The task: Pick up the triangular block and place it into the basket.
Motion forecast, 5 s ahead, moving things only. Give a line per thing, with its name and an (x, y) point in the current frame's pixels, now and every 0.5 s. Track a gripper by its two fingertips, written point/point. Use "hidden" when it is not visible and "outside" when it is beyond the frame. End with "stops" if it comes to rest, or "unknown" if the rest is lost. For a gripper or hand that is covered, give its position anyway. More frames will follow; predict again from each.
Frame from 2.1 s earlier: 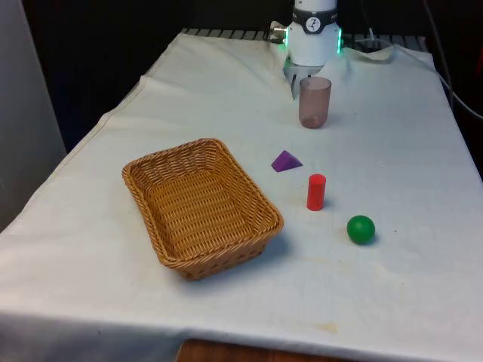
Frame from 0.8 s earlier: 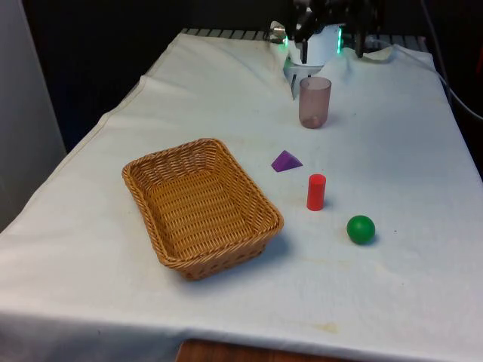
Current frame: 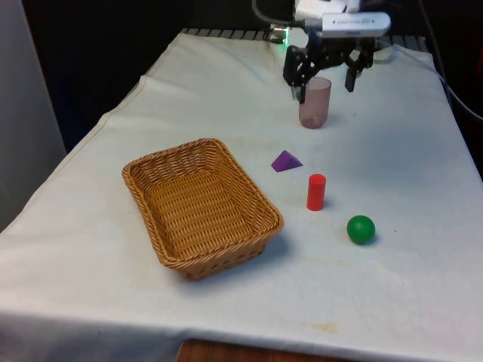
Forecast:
robot gripper: (302, 103)/(350, 91) (299, 118)/(343, 103) (297, 126)/(338, 107) (295, 130)/(332, 109) (293, 137)/(327, 116) (289, 143)/(319, 122) (279, 144)/(306, 122) (268, 146)/(292, 124) (264, 153)/(284, 131) (267, 158)/(284, 135) (273, 162)/(285, 138)

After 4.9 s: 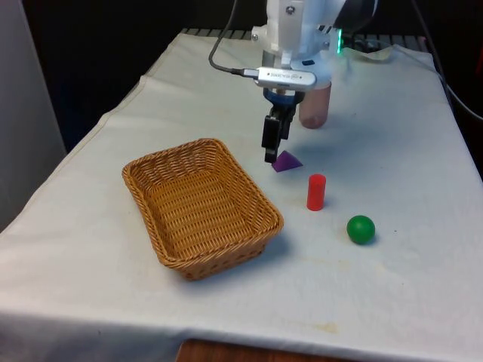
robot gripper: (270, 161)/(283, 138) (285, 162)/(294, 139) (287, 164)/(289, 140) (288, 169)/(287, 145) (290, 163)/(286, 140) (292, 161)/(285, 138) (294, 161)/(283, 139) (296, 161)/(281, 139) (297, 161)/(279, 140) stops

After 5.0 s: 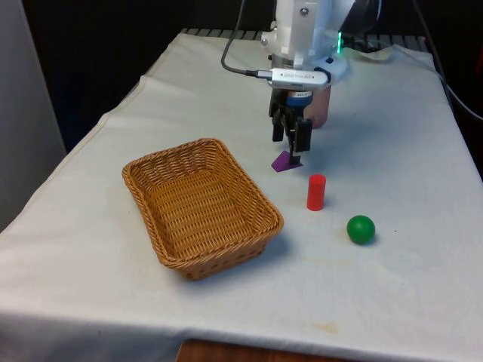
purple triangular block: (287, 161) (287, 161) (286, 157) (284, 144) (278, 129) (264, 129) (246, 141) (227, 152) (212, 165) (197, 178) (190, 182)
robot gripper: (294, 163)/(277, 141) (295, 165)/(283, 149) (295, 162)/(285, 149) (292, 150)/(284, 138) (287, 134)/(279, 123) (273, 135)/(266, 122) (255, 147)/(248, 133) (236, 159)/(230, 145) (221, 176)/(215, 157) (207, 195)/(202, 169) (203, 204)/(194, 171)

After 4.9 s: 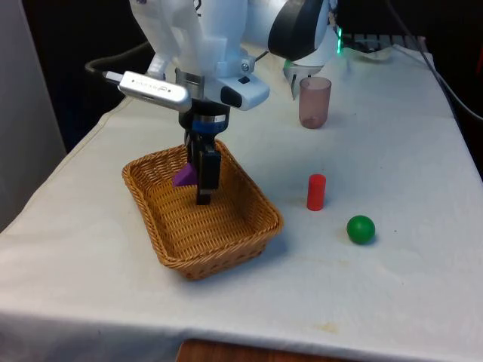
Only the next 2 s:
purple triangular block: (189, 176) (192, 199) stops
robot gripper: (203, 204)/(194, 170) (203, 201)/(193, 170) (202, 181)/(192, 152) (202, 150)/(192, 123) (205, 112)/(195, 87)

